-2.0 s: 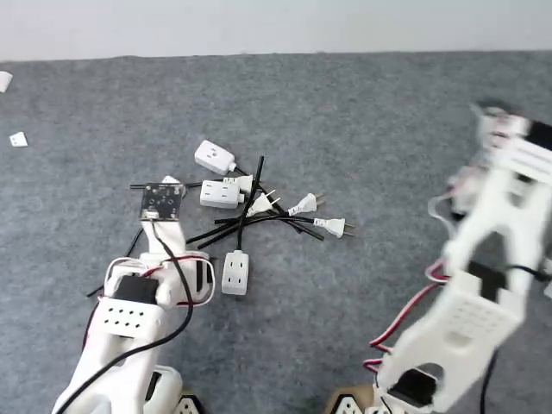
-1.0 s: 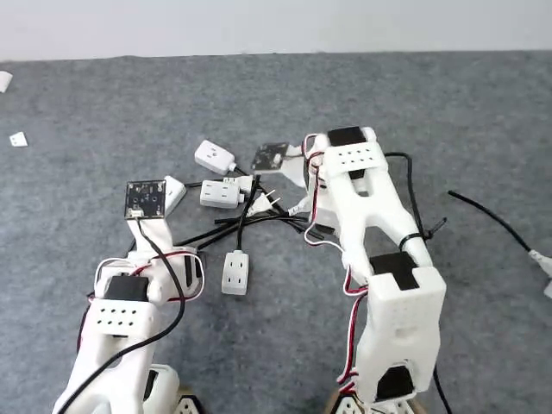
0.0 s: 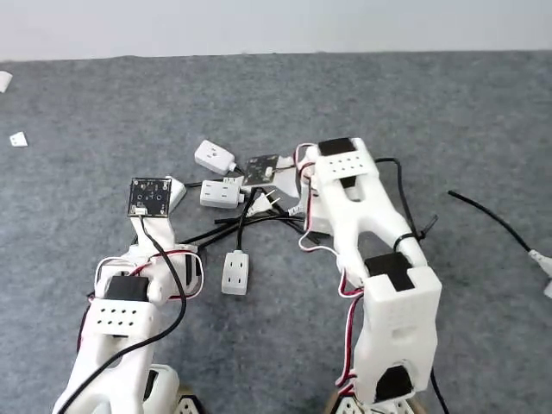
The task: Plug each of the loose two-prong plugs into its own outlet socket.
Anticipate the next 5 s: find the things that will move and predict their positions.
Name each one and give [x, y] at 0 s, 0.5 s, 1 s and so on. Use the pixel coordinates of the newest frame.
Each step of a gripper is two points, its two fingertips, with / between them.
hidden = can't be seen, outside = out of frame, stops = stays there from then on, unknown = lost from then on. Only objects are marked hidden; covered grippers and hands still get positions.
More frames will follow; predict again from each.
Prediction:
white two-prong plug with black cord: [293, 223] [293, 223] [293, 223] hidden [348, 161] hidden [238, 185] [222, 205] [215, 215] hidden [241, 200]
white two-prong plug with black cord: [266, 218] [265, 219] [264, 220] [277, 188] [289, 165] [290, 165] hidden [290, 165] stops
left gripper: [156, 252]/[193, 254] [156, 252]/[194, 254] [156, 252]/[195, 254] [156, 252]/[201, 254] [156, 252]/[205, 254] [156, 252]/[205, 254] [162, 246]/[201, 251] [167, 246]/[202, 255] [173, 258]/[209, 272] [156, 254]/[203, 254] [136, 248]/[182, 235]
right gripper: [326, 217]/[323, 236] [325, 218]/[322, 233] [323, 219]/[321, 231] [346, 203]/[342, 212] [378, 184]/[371, 192] [351, 194]/[342, 201] [300, 221]/[290, 230] [271, 241]/[262, 250] [259, 248]/[250, 256] [265, 243]/[254, 248] [254, 247]/[242, 251]

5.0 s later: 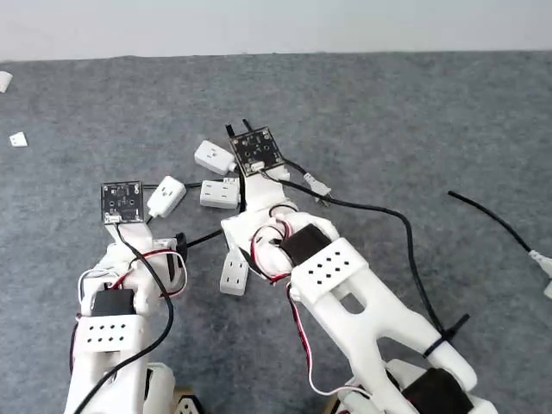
white two-prong plug with black cord: [241, 200] [234, 210] [233, 212] [232, 209] [234, 202] [226, 205] [219, 223] [223, 229] [224, 231] [242, 217] [243, 204]
left gripper: [136, 248]/[182, 235] [136, 248]/[182, 235] [136, 248]/[182, 235] [136, 248]/[182, 235] [141, 250]/[185, 245] [151, 254]/[190, 260] [164, 258]/[195, 272] [172, 262]/[198, 285] [176, 270]/[202, 305] [169, 260]/[195, 285] [129, 244]/[168, 232]
right gripper: [254, 247]/[242, 251] [246, 253]/[235, 257] [244, 256]/[233, 260] [244, 257]/[233, 261] [248, 252]/[236, 256] [252, 257]/[242, 264] [251, 268]/[241, 276] [251, 269]/[241, 277] [251, 272]/[242, 280] [259, 259]/[248, 265] [254, 249]/[242, 254]

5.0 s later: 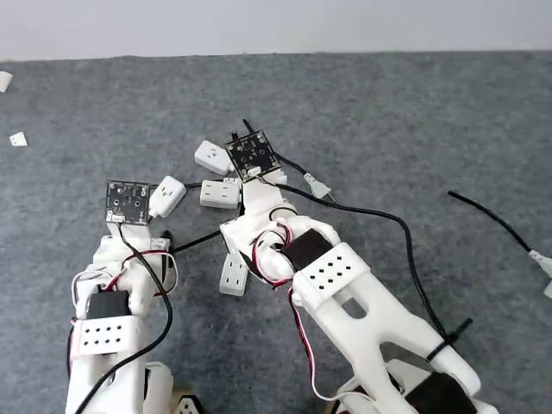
white two-prong plug with black cord: [243, 204] [242, 210] [242, 214] [237, 212] [235, 213] [237, 212] [239, 210] [242, 221] [261, 248] stops
white outlet socket with black cord: [243, 236] [243, 236] [243, 236] [243, 238] [243, 237] [243, 237] [243, 238] [245, 253] [259, 265] stops
right gripper: [254, 249]/[242, 254] [251, 253]/[240, 257] [251, 256]/[240, 260] [247, 256]/[235, 260] [245, 259]/[234, 263] [245, 259]/[234, 263] [246, 257]/[235, 261] [246, 271]/[235, 277] [254, 285]/[244, 292] [253, 287]/[244, 294] [252, 290]/[243, 298]

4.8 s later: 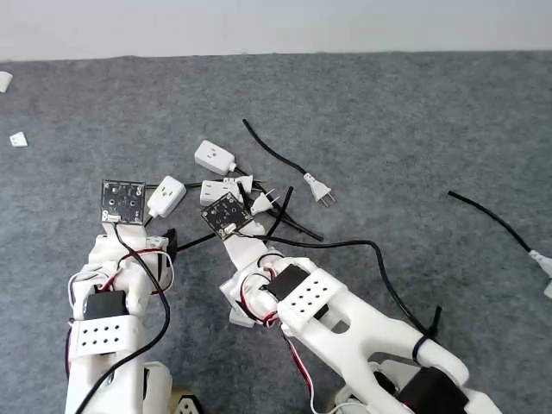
white two-prong plug with black cord: [261, 248] [260, 248] [265, 249] [264, 251] [264, 254] [265, 254] [263, 254] [264, 254] [265, 254] [271, 252] [279, 249]
white outlet socket with black cord: [259, 266] [257, 265] [252, 254] [247, 259] [241, 263] [247, 260] [243, 267] [242, 267] [240, 267] [247, 260] [256, 253]
right gripper: [253, 289]/[243, 296] [252, 292]/[243, 300] [252, 287]/[245, 297] [251, 288]/[244, 298] [249, 290]/[242, 299] [251, 291]/[244, 301] [251, 291]/[244, 301] [250, 289]/[242, 301] [249, 287]/[239, 300] [256, 278]/[243, 292] [266, 269]/[248, 282]

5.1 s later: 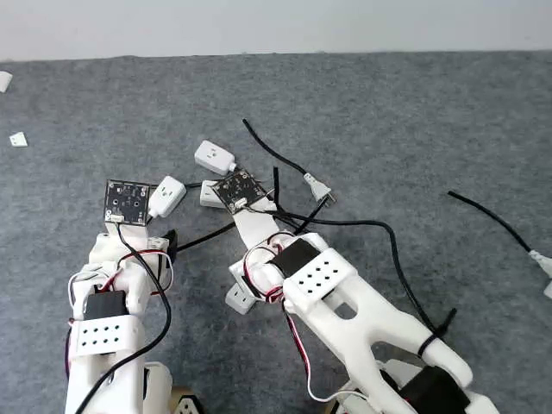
white two-prong plug with black cord: [280, 248] [281, 248] [282, 248] [282, 248] [282, 248] [282, 248] [282, 248] [282, 248] [282, 248] [282, 247] [301, 244]
white outlet socket with black cord: [258, 251] [257, 251] [256, 252] [255, 252] [255, 252] [255, 252] [255, 252] [255, 252] [255, 252] [254, 251] [265, 242]
right gripper: [268, 267]/[249, 279] [286, 263]/[263, 274] [305, 260]/[277, 270] [313, 256]/[283, 264] [314, 251]/[283, 258] [319, 245]/[289, 249] [319, 239]/[290, 242] [317, 235]/[289, 238] [314, 232]/[291, 235] [309, 228]/[295, 230] [335, 224]/[325, 226]

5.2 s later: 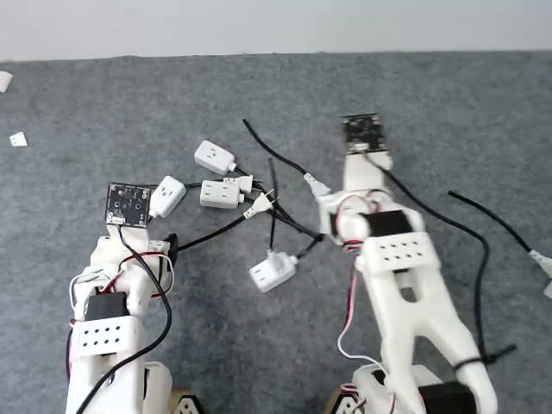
white two-prong plug with black cord: [315, 241] [477, 213] hidden hidden [522, 343] stops
white outlet socket with black cord: [273, 236] [423, 197] [513, 263] [533, 284] [540, 288] stops
left gripper: [130, 246]/[175, 235] [130, 246]/[175, 235] [130, 246]/[175, 235] [128, 246]/[172, 235] [126, 247]/[169, 235] [126, 238]/[169, 234] [129, 235]/[181, 242] [117, 236]/[173, 235] [108, 237]/[163, 229] stops
right gripper: [354, 223]/[344, 224] [501, 218]/[491, 213] outside outside [448, 237]/[398, 174] [387, 216]/[341, 187] [309, 216]/[276, 223] [262, 200]/[239, 219] [239, 192]/[223, 216] [218, 199]/[209, 227] [205, 204]/[200, 233]

